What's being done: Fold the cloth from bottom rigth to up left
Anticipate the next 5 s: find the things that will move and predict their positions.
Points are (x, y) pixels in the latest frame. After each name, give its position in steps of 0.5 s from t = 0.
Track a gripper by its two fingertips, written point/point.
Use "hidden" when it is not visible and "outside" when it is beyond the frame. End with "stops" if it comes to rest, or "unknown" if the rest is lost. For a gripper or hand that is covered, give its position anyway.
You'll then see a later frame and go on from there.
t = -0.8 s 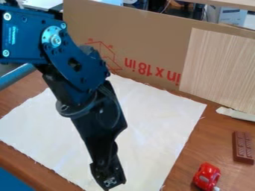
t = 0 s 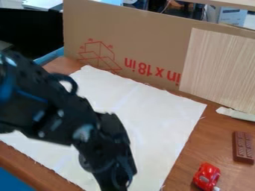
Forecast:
white cloth: (107, 128) (107, 128) (107, 128) (105, 129) (102, 131) (103, 132) (103, 132) (100, 125) (98, 115) (99, 108) (100, 102)
black robot gripper: outside outside outside outside (110, 183)/(114, 186) (111, 163)/(114, 166) (113, 138)/(117, 141) (104, 99)/(107, 103) (92, 75)/(96, 78) (98, 68)/(101, 71) (102, 61)/(106, 64)

